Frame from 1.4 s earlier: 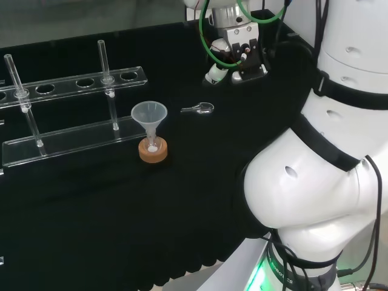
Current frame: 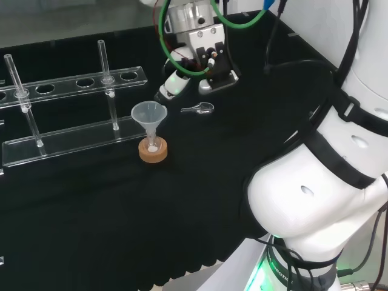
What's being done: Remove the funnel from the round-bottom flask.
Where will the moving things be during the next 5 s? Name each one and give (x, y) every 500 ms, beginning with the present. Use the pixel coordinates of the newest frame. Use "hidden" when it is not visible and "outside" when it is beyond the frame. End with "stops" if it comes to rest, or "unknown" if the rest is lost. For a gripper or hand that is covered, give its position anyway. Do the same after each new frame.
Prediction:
robot's hand: (165, 86) (150, 96) (141, 100) (134, 100) (134, 109) (133, 107) (136, 110) (136, 113) (138, 114) (147, 117) (144, 116)

